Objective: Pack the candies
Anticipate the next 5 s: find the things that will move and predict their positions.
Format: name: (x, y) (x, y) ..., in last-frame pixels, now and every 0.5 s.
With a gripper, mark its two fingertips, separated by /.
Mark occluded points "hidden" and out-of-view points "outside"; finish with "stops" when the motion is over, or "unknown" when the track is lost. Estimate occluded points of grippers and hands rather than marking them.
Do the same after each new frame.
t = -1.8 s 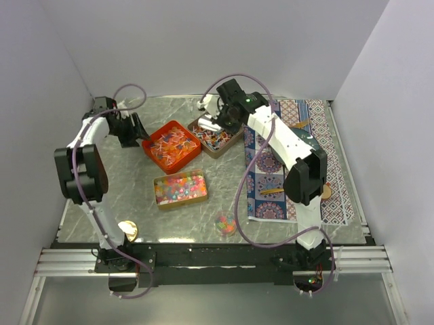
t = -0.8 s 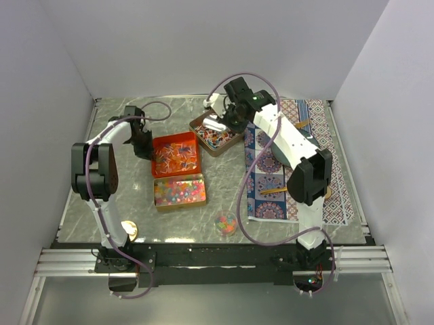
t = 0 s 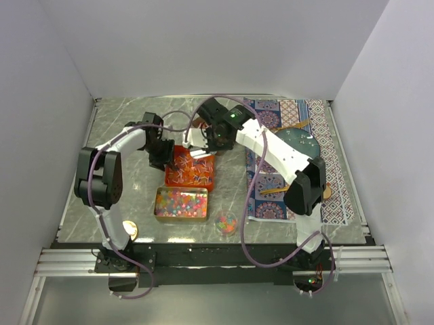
orange tray of lollipops: (190, 168) (190, 168) (190, 168) (190, 168) (191, 169) (190, 169) (185, 170) (185, 170) (185, 170) (185, 183) (184, 183)
gold tin of colorful star candies: (181, 204) (181, 204) (181, 204) (181, 204) (181, 204) (181, 205) (180, 207) (180, 207) (179, 207) (173, 223) (171, 224)
metal scoop: (206, 152) (206, 159) (198, 162) (192, 166) (191, 169) (189, 171) (186, 173) (183, 177) (182, 179) (176, 187) (175, 182)
robot's left gripper: (165, 170)/(174, 169) (153, 153)/(169, 152) (129, 163)/(142, 156) (131, 165)/(144, 157) (132, 166)/(145, 158) (138, 173)/(145, 169) (158, 183)/(158, 183) (163, 180)/(163, 180) (163, 179)/(163, 179) (165, 176)/(165, 176) (164, 166)/(164, 166)
robot's right gripper: (224, 147)/(223, 145) (230, 152)/(230, 151) (226, 147)/(225, 145) (222, 146)/(221, 145) (219, 151)/(218, 149) (215, 156)/(214, 155) (207, 161)/(206, 159) (200, 168)/(199, 167) (201, 171)/(200, 169) (193, 184)/(192, 182) (191, 186)/(190, 184)

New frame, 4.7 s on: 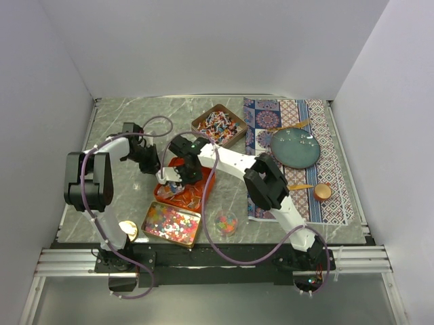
metal scoop: (175, 188) (176, 179) (183, 174) (206, 184) (235, 206) (234, 210) (233, 213) (231, 215) (244, 187) (259, 166) (258, 152)
robot's left gripper: (165, 174)/(165, 174) (159, 159)/(160, 158) (147, 141)/(151, 138) (142, 138)/(147, 135) (143, 138)/(148, 135) (143, 136)/(148, 133) (145, 141)/(149, 138) (147, 138)/(153, 134) (177, 132)/(183, 132) (209, 133)/(210, 133) (214, 145)/(214, 145)
robot's right gripper: (192, 185)/(191, 183) (192, 185)/(191, 183) (199, 167)/(199, 165) (232, 186)/(231, 185) (260, 198)/(259, 197) (267, 193)/(266, 191) (266, 191)/(265, 190) (265, 188)/(264, 187) (269, 175)/(268, 173) (286, 171)/(287, 170) (282, 162)/(283, 161)

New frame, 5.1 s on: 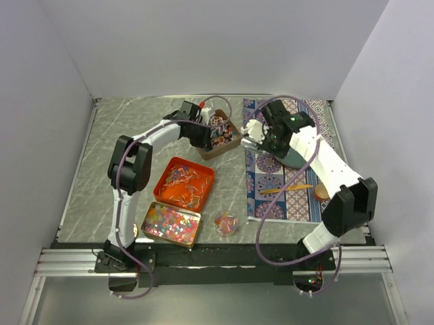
orange tray of lollipops: (184, 183) (184, 183) (183, 184) (183, 184) (183, 184) (164, 180) (146, 175) stops
brown tin of lollipops: (217, 134) (212, 142) (212, 142) (212, 142) (212, 142) (212, 143) (211, 144) (210, 147) (209, 155) (205, 164) (203, 170)
metal scoop: (256, 146) (249, 140) (246, 137) (253, 136) (261, 135) (263, 134) (265, 133) (272, 135) (272, 135) (256, 136) (237, 137)
robot's left gripper: (212, 150)/(212, 150) (204, 162)/(205, 162) (198, 159)/(201, 161) (209, 152)/(214, 157) (214, 181)/(216, 184) (198, 184)/(201, 187) (196, 156)/(202, 164) (211, 153)/(217, 160) (207, 173)/(209, 175) (198, 188)/(200, 195) (193, 141)/(193, 141)
robot's right gripper: (279, 156)/(280, 154) (271, 148)/(272, 147) (266, 145)/(266, 144) (275, 144)/(276, 143) (281, 145)/(282, 144) (284, 145)/(285, 144) (284, 145)/(285, 144) (290, 146)/(291, 145) (291, 146)/(292, 145) (281, 147)/(282, 146) (260, 146)/(260, 144)

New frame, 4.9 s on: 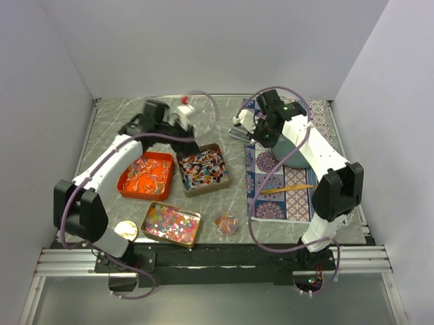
metal scoop: (244, 137) (217, 139) (206, 141) (207, 143) (200, 147) (208, 153) (210, 156) (207, 163) (204, 171) (201, 177) (201, 177)
robot's left gripper: (197, 148)/(201, 152) (199, 142)/(199, 142) (191, 144)/(191, 144) (188, 143)/(188, 143) (193, 149)/(193, 149) (170, 134)/(174, 131) (151, 151)/(157, 147) (146, 150)/(152, 146) (145, 149)/(151, 145) (143, 150)/(151, 146) (145, 154)/(148, 153)
robot's right gripper: (265, 146)/(265, 145) (238, 149)/(238, 147) (231, 150)/(232, 149) (231, 147)/(231, 145) (220, 149)/(220, 148) (235, 148)/(235, 147) (238, 137)/(237, 136) (235, 140)/(234, 139) (226, 148)/(225, 147) (222, 153)/(221, 152) (221, 155)/(219, 154)

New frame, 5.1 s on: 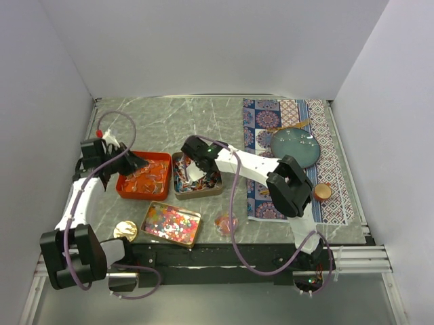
metal scoop: (201, 177) (200, 177) (201, 175) (195, 177) (202, 173) (197, 179) (190, 185) (184, 185) (184, 179) (192, 173) (219, 186)
robot's left gripper: (148, 162)/(148, 162) (152, 180)/(152, 180) (161, 183)/(161, 183) (164, 184)/(164, 184) (165, 182)/(165, 182) (164, 179)/(164, 179) (167, 181)/(167, 181) (168, 180)/(168, 180) (168, 175)/(168, 175) (156, 153)/(158, 152) (151, 141)/(153, 140)
robot's right gripper: (221, 155)/(220, 154) (221, 155)/(220, 154) (221, 156)/(220, 155) (212, 162)/(211, 160) (226, 152)/(225, 151) (214, 162)/(213, 161) (202, 169)/(201, 168) (199, 176)/(198, 175) (199, 178)/(198, 177) (203, 161)/(202, 160) (237, 172)/(237, 170)

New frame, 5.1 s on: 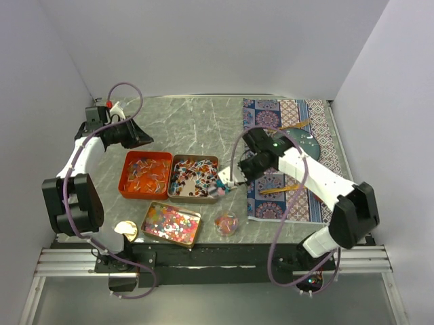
orange tray of lollipops: (146, 175) (146, 175) (146, 175) (146, 175) (146, 175) (146, 175) (146, 175) (146, 175) (146, 173) (148, 163) (153, 144)
brown tin of lollipops: (194, 179) (194, 179) (194, 179) (194, 179) (194, 179) (194, 179) (194, 179) (194, 179) (194, 176) (195, 160) (197, 144)
metal scoop: (223, 188) (233, 208) (234, 216) (234, 217) (231, 214) (228, 187) (225, 159) (223, 140) (223, 150) (232, 148) (230, 148)
robot's left gripper: (151, 141)/(153, 139) (151, 140)/(153, 139) (149, 138)/(151, 136) (147, 135)/(151, 133) (147, 134)/(152, 132) (146, 138)/(151, 135) (143, 150)/(149, 147) (163, 166)/(170, 165) (167, 176)/(174, 175) (174, 157)/(174, 157) (174, 143)/(183, 142)
robot's right gripper: (243, 177)/(243, 175) (259, 192)/(258, 191) (259, 191)/(258, 190) (262, 188)/(260, 187) (266, 186)/(265, 185) (254, 138)/(254, 137) (237, 153)/(239, 152) (230, 155)/(233, 154) (229, 150)/(240, 145) (241, 123)/(254, 117) (246, 126)/(259, 120)

